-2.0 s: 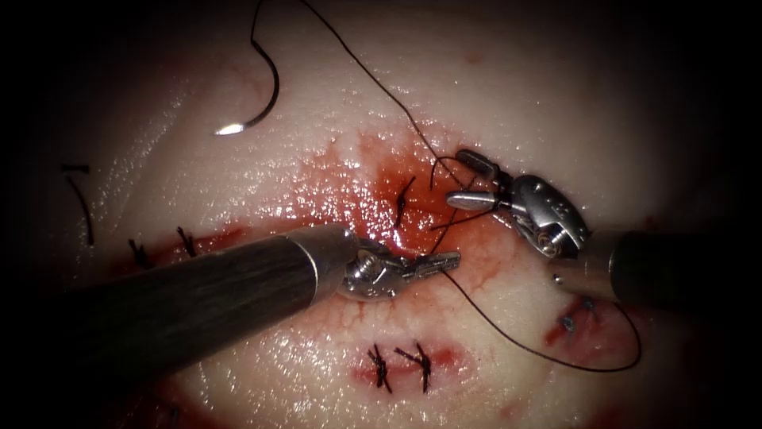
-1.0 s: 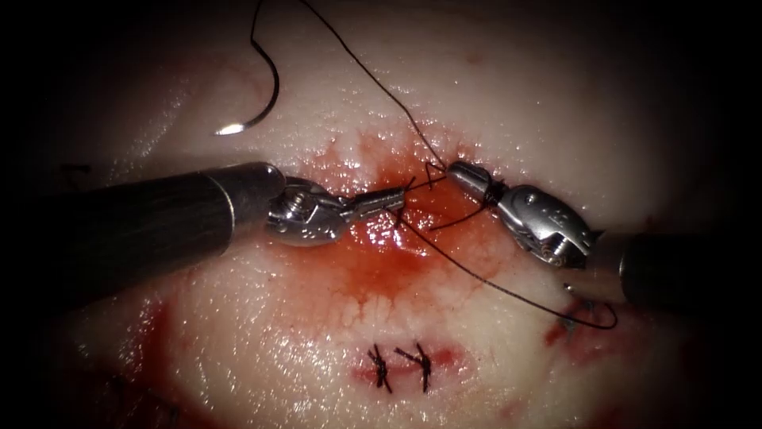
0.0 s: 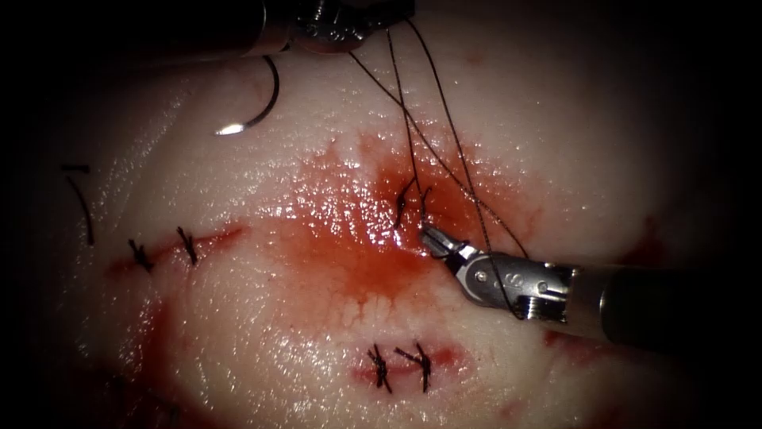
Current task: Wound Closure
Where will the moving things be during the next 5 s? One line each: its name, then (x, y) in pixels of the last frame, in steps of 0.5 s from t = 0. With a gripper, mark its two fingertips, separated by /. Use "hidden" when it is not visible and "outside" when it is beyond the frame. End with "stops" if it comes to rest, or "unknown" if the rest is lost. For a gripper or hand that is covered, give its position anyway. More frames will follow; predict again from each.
curved suture needle: (260, 95) (261, 95) (262, 94) (264, 93) (268, 92) (268, 92) (269, 92) (269, 92) (269, 92) (271, 90) (284, 80)
black suture thread: (433, 150) (438, 159) (442, 169) (443, 175) (439, 179) (433, 186) (437, 200) (419, 218) (404, 235) (393, 248) (395, 252)
left gripper: (412, 2)/(413, 12) outside outside outside outside outside outside (361, 112)/(367, 127) (332, 173)/(338, 188) (286, 272)/(292, 287) (292, 275)/(297, 291)
right gripper: (425, 230)/(420, 237) (426, 251)/(422, 258) (428, 273)/(423, 280) (426, 289)/(421, 295) (422, 300)/(416, 306) (425, 300)/(415, 322) (447, 257)/(426, 309) (467, 148)/(451, 200) (422, 80)/(414, 131) (332, 56)/(332, 102) (321, 79)/(321, 109)

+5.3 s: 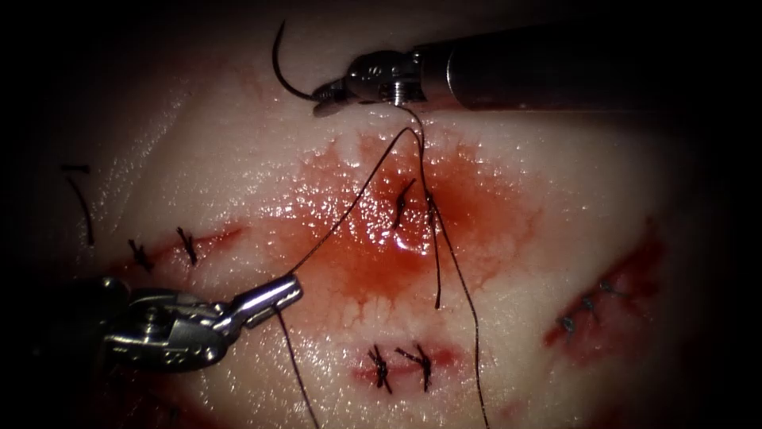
curved suture needle: (293, 74) (421, 83) (549, 92) (627, 98) stops
black suture thread: (396, 255) (423, 251) (449, 247) (467, 248) (475, 257) (481, 263) (482, 264) (482, 262) (484, 267) (487, 271) (488, 272)
left gripper: (295, 278)/(300, 293) (311, 192)/(316, 207) (326, 107)/(331, 121) (339, 76)/(343, 89) (346, 126)/(351, 138) (355, 167)/(359, 179) (366, 172)/(370, 184) (379, 160)/(382, 172) (391, 152)/(395, 164) (398, 150)/(401, 161) (398, 161)/(401, 173)
right gripper: (314, 95)/(314, 113) (440, 97)/(438, 123) (565, 99)/(563, 132) (610, 112)/(607, 144) (534, 142)/(533, 158) (460, 144)/(460, 152) (421, 147)/(421, 156) (402, 170)/(405, 182) (420, 233)/(428, 244) (421, 279)/(450, 296) (416, 284)/(438, 297)

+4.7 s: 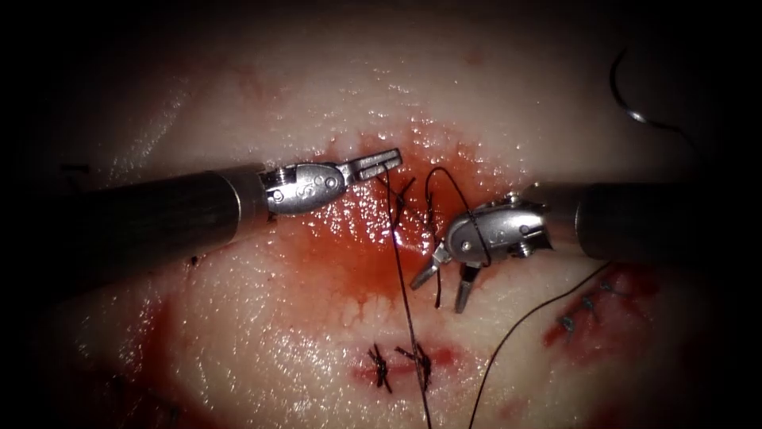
black suture thread: (488, 272) (488, 273) (493, 269) (496, 282) (498, 291) (498, 293) (495, 293) (492, 290) stops
left gripper: (398, 151)/(400, 163) (398, 168)/(401, 180) (383, 238)/(386, 250) (401, 334)/(403, 346) outside outside outside outside outside outside outside
right gripper: (412, 287)/(458, 311) (419, 281)/(425, 288) (429, 250)/(436, 256) (426, 222)/(432, 229) (423, 197)/(429, 204) (425, 183)/(431, 190) (425, 176)/(431, 183) (424, 156)/(430, 164) (425, 154)/(431, 162) (430, 149)/(436, 157) (453, 139)/(462, 166)

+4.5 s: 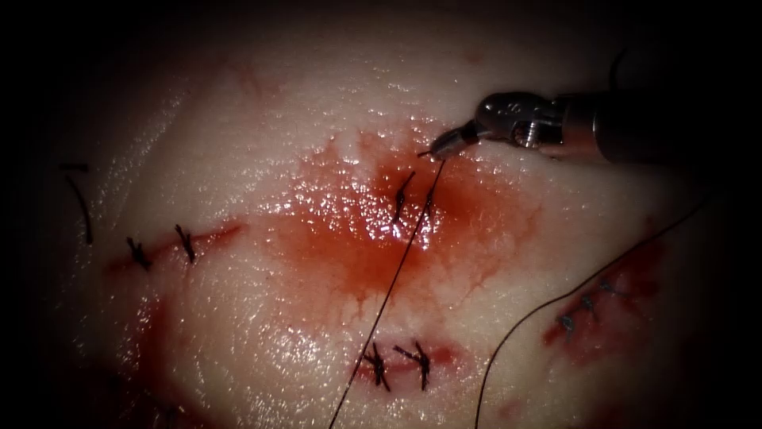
black suture thread: (489, 287) (490, 287) (490, 286) (495, 281) (494, 262) (494, 256) (493, 258) (492, 259) (495, 260) (505, 261) (512, 262)
left gripper: outside outside (417, 302)/(413, 317) (426, 210)/(425, 226) (437, 124)/(438, 141) (421, 92)/(423, 106) (409, 122)/(410, 135) (396, 152)/(397, 165) (398, 175)/(399, 187) (424, 186)/(425, 198) (443, 193)/(444, 205)
right gripper: (430, 149)/(436, 157) (453, 139)/(462, 166) (476, 129)/(487, 174) (438, 141)/(446, 194) (373, 203)/(373, 211) (356, 231)/(357, 242) (376, 192)/(377, 202) (396, 152)/(397, 163) (415, 127)/(413, 141) (431, 121)/(422, 144) (444, 119)/(429, 146)

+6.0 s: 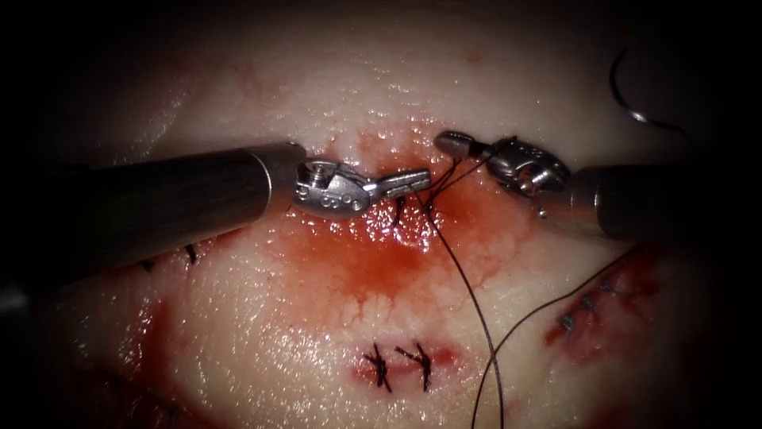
black suture thread: (516, 262) (515, 233) (522, 194) (526, 180) (525, 177) (521, 175) (517, 174) (516, 174) (523, 177) (536, 186) (551, 198)
left gripper: (427, 173)/(430, 185) (405, 83)/(407, 93) (416, 0)/(417, 6) outside outside outside outside outside outside outside outside
right gripper: (438, 137)/(435, 144) (436, 159)/(432, 168) (427, 201)/(424, 211) (424, 230)/(421, 240) (425, 245)/(422, 253) (421, 258)/(419, 266) (418, 264)/(416, 271) (417, 263)/(414, 272) (424, 255)/(417, 289) (437, 220)/(426, 271) (451, 173)/(438, 222)

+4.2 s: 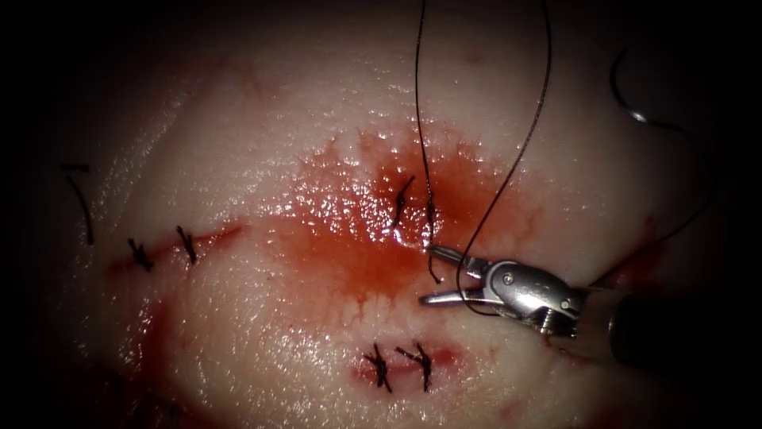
black suture thread: (527, 179) (542, 191) (553, 198) (547, 190) (543, 190) (550, 192) (557, 195) (566, 196) (577, 197) (568, 184) (559, 171)
right gripper: (429, 249)/(419, 300) (443, 201)/(431, 251) (452, 161)/(438, 209) (437, 151)/(423, 197) (406, 150)/(393, 195) (399, 144)/(387, 189) (392, 138)/(381, 184) (475, 137)/(467, 181) (619, 138)/(616, 181) (650, 159)/(646, 202) (681, 180)/(677, 223)

